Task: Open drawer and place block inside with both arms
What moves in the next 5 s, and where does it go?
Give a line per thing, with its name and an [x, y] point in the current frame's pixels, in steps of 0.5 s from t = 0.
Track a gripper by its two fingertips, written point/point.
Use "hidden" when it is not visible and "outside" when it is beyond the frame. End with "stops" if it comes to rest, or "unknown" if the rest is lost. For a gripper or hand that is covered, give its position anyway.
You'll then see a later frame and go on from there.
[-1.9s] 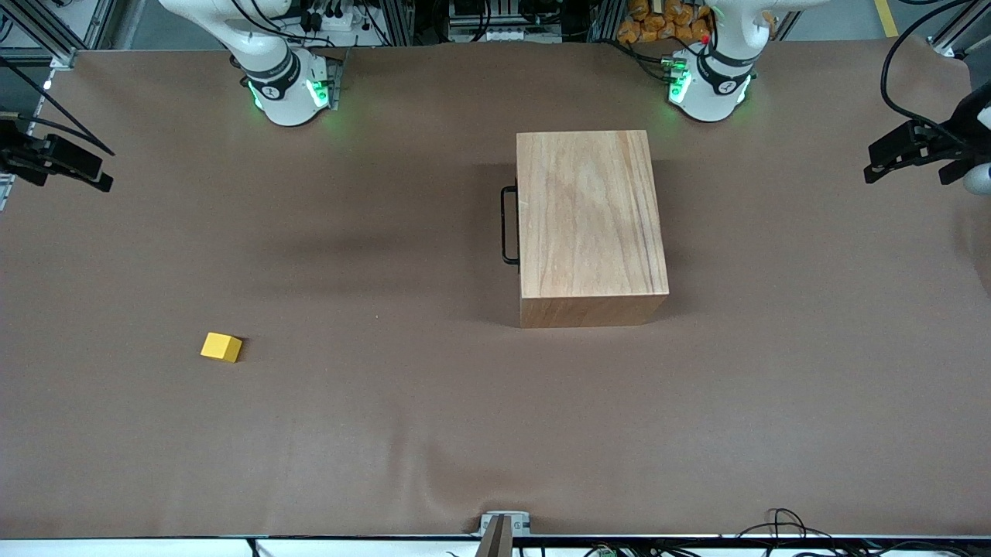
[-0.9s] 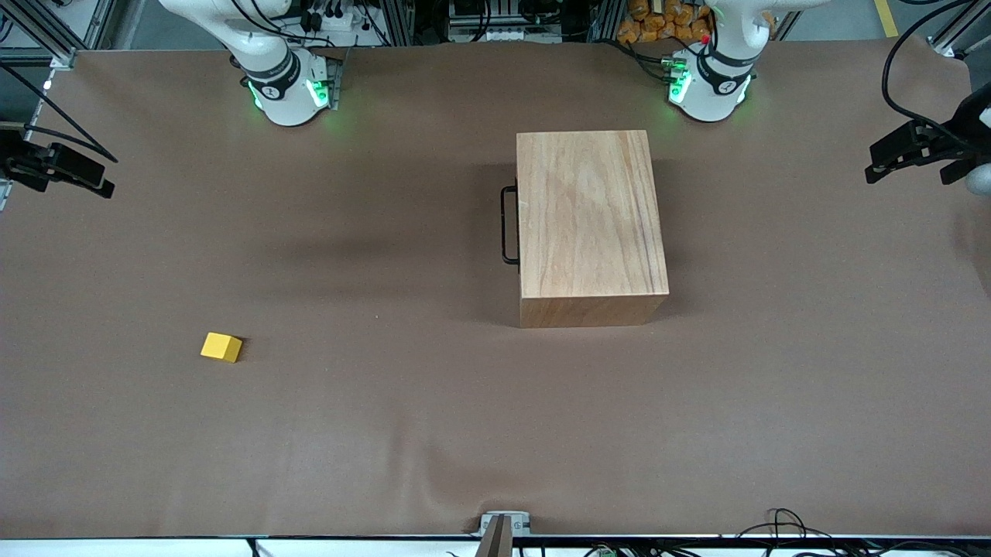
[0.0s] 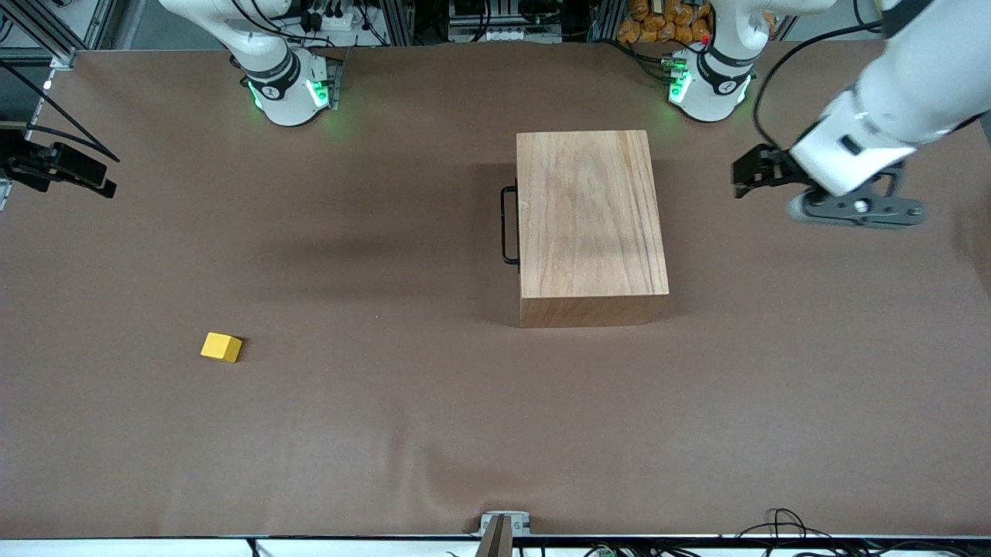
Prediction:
robot's left gripper: [744, 192]/[808, 197] [648, 206]/[708, 208] [573, 207]/[631, 207] [529, 208]/[586, 207] [510, 209]/[565, 206] [471, 210]/[523, 203] [450, 220]/[497, 211] [444, 226]/[489, 218] [448, 221]/[492, 216] [457, 223]/[499, 217] [463, 228]/[504, 223]

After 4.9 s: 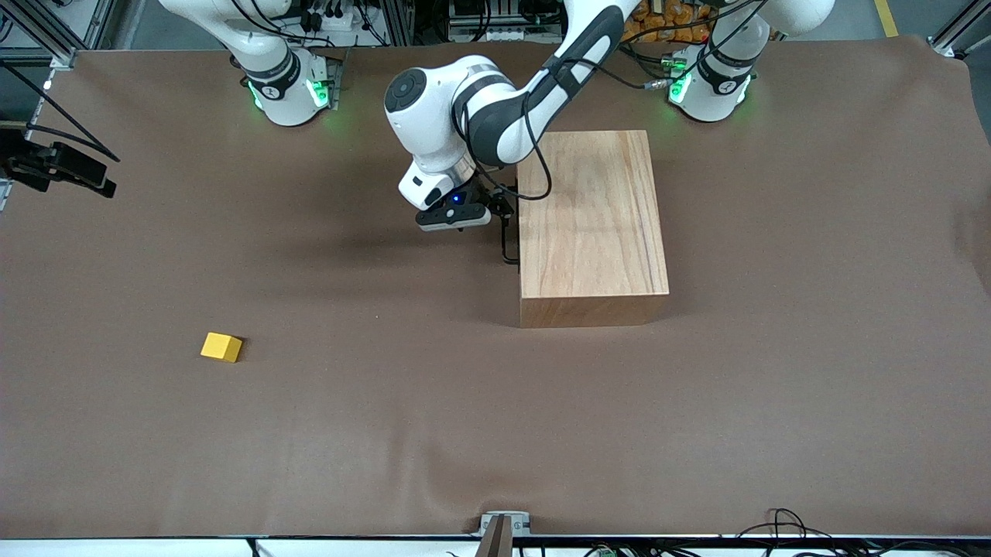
wooden drawer with black handle: [581, 226] [580, 226] [569, 226] [558, 226] [545, 226] [530, 226] [521, 226] stops
robot's left gripper: [461, 227]/[503, 222] [463, 236]/[504, 232] [449, 241]/[491, 239] [436, 240]/[478, 240] [424, 237]/[466, 239] [409, 235]/[452, 239] [397, 233]/[440, 240] [384, 224]/[428, 232] [366, 204]/[413, 213] [403, 224]/[456, 229] [475, 258]/[531, 266]
robot's right gripper: [50, 186]/[111, 191] [50, 186]/[111, 191] [50, 185]/[111, 191] [49, 185]/[110, 191] [49, 185]/[110, 191] [49, 185]/[110, 191] [49, 185]/[110, 191] [49, 186]/[110, 192] [49, 196]/[109, 203] [71, 236]/[128, 243] [119, 287]/[169, 294]

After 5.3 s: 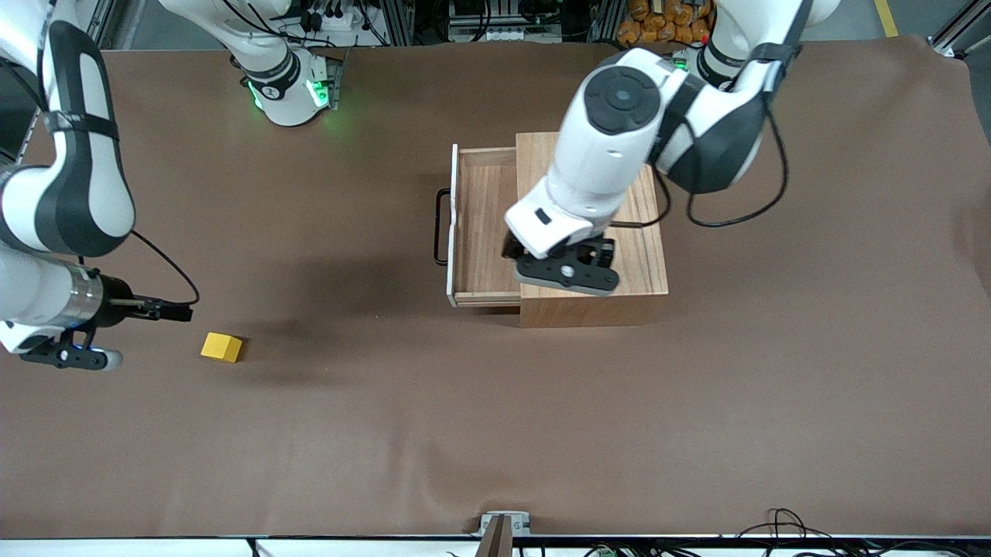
yellow block: [221, 347] [221, 347] [221, 347] [221, 347] [221, 347] [221, 347] [226, 347] [275, 330] [407, 282] [470, 256] [484, 250]
robot's left gripper: [520, 269]/[576, 278] [625, 279]/[684, 289] [744, 264]/[804, 273] [821, 191]/[891, 193] [857, 153]/[928, 155] [877, 150]/[949, 149] [869, 167]/[940, 167] [872, 176]/[941, 170] stops
robot's right gripper: [140, 310]/[188, 316] [172, 327]/[217, 332] [203, 331]/[246, 334] [186, 351]/[225, 358] [204, 345]/[240, 354] [211, 347]/[234, 349] [204, 351]/[228, 352] [265, 334]/[294, 331] [400, 277]/[429, 274] [462, 251]/[490, 249] [472, 246]/[499, 245]

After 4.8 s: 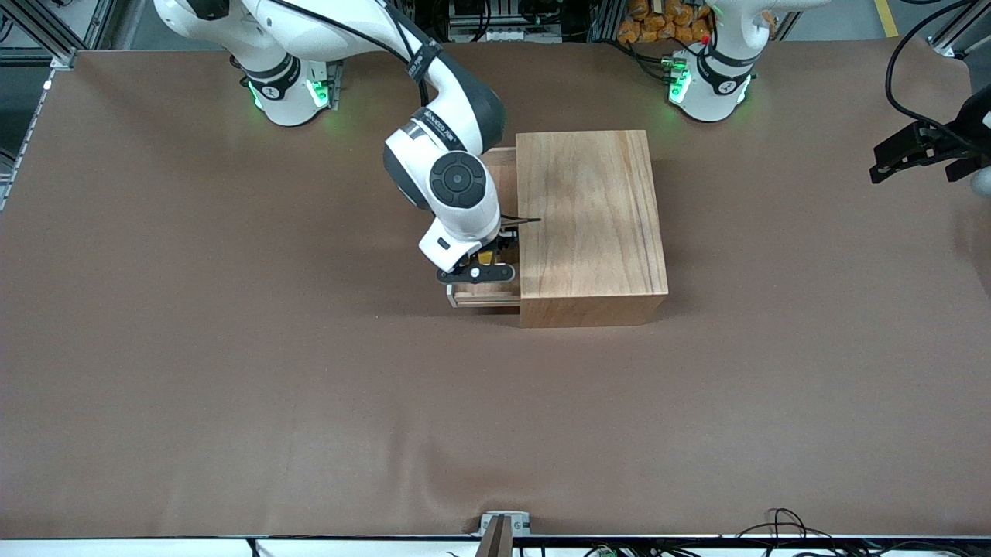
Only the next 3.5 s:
robot's right gripper: [470, 249]/[496, 248] [471, 237]/[502, 235] [400, 223]/[452, 221] [269, 255]/[324, 250] [182, 202]/[241, 196] [94, 189]/[154, 190] [69, 169]/[131, 169] unknown

